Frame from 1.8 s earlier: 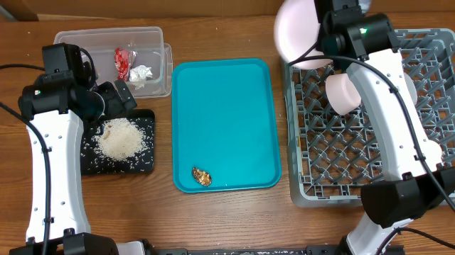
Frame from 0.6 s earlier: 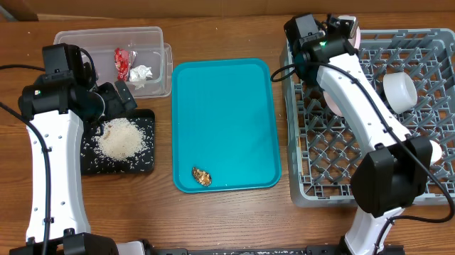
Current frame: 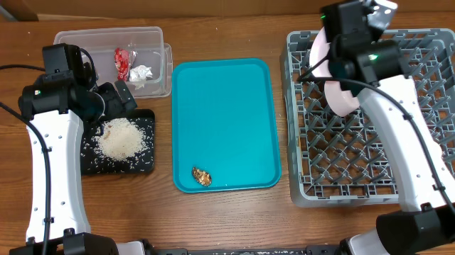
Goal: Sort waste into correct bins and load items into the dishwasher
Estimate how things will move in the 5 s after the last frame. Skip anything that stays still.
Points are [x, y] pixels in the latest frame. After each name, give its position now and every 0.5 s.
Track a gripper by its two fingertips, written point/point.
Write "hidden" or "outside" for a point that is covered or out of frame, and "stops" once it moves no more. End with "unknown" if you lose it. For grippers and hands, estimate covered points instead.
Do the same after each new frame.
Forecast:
pink plate: [338, 47] [338, 47] [338, 47] [353, 40] [368, 33] hidden hidden [374, 58] [376, 56] stops
robot's left gripper: [98, 121]/[132, 101] [98, 121]/[132, 101] [98, 121]/[132, 101] [98, 122]/[132, 102] [98, 121]/[132, 102] [98, 120]/[132, 101] [98, 120]/[132, 101] [98, 120]/[132, 101] [98, 121]/[132, 101] [98, 121]/[132, 101] [106, 126]/[140, 107]
robot's right gripper: [357, 42]/[380, 51] [377, 35]/[396, 47] [350, 46]/[367, 55] [348, 58]/[350, 59] [396, 45]/[398, 45] [419, 56]/[420, 56] [408, 58]/[410, 58] [393, 70]/[395, 70] [373, 65]/[415, 71] [332, 80]/[369, 88] [300, 100]/[336, 106]

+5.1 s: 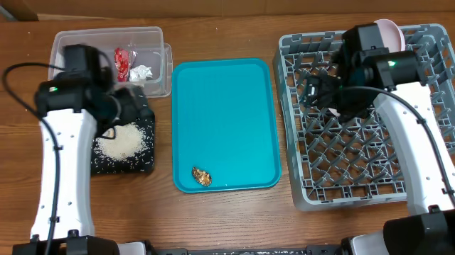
brown food scrap: [202, 176] [202, 176] [202, 176] [202, 176] [202, 176] [201, 177] [200, 173] [176, 142] [138, 123] [125, 124] [130, 129]
robot's left gripper: [115, 125]/[150, 109] [165, 159]/[201, 156] [176, 172]/[210, 170] [181, 174]/[207, 172] [183, 174]/[206, 173] [188, 177]/[204, 176] [193, 177]/[198, 177] [174, 132]/[179, 132] [113, 122]/[117, 120] [123, 129]/[126, 127] [124, 138]/[135, 131]
robot's right gripper: [306, 102]/[343, 109] [328, 107]/[367, 116] [328, 120]/[366, 130] stops

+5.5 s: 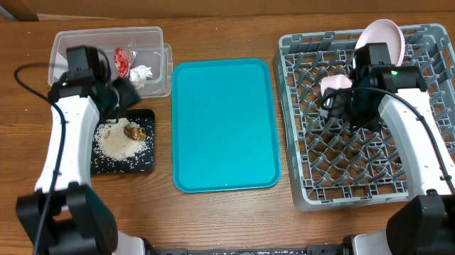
robot's left gripper: [119, 106]/[138, 94] [147, 135]/[178, 130] [138, 158]/[168, 151] [118, 159]/[159, 155] [117, 179]/[159, 176] [117, 183]/[159, 179] stops
robot's right gripper: [322, 112]/[358, 122] [301, 119]/[332, 127] [316, 134]/[352, 141] [337, 137]/[378, 142] [350, 148]/[393, 154] [350, 148]/[393, 154] [347, 154]/[388, 160] [337, 151]/[375, 151] [332, 142]/[368, 139] [330, 142]/[367, 141] [329, 143]/[366, 142]

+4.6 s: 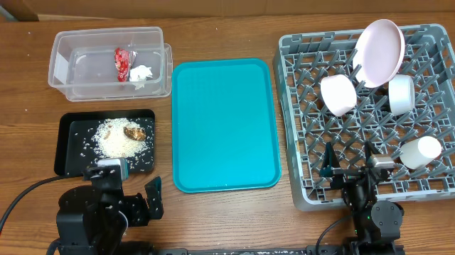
robot's left gripper: [118, 183]/[159, 180] [118, 183]/[159, 180] [118, 183]/[159, 180] [118, 179]/[159, 175] [128, 160]/[165, 158] [117, 145]/[156, 143] [125, 150]/[163, 150] stops

